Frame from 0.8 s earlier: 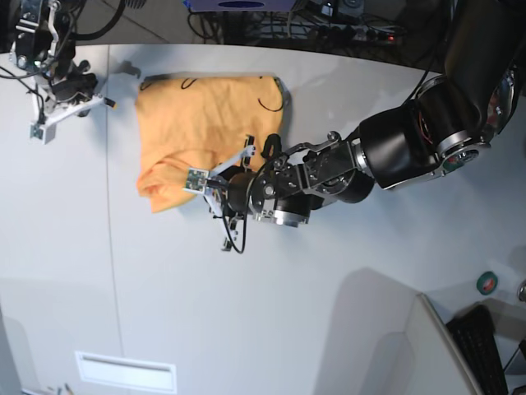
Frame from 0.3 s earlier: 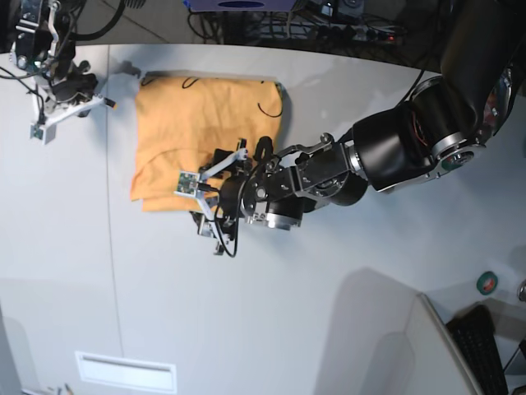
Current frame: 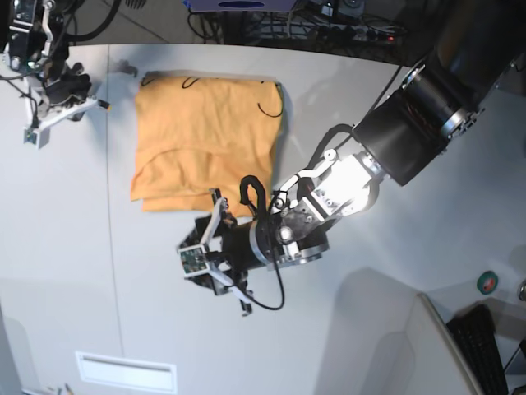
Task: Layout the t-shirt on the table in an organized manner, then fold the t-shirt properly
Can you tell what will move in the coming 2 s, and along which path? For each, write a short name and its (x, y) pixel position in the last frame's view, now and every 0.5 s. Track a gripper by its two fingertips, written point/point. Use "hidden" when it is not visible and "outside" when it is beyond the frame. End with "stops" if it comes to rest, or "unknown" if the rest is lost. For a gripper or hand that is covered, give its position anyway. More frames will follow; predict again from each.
robot's left gripper: (191, 271)/(185, 244) (288, 153)/(288, 153) outside outside outside
robot's right gripper: (75, 122)/(74, 122) (54, 59)/(54, 59) outside outside outside

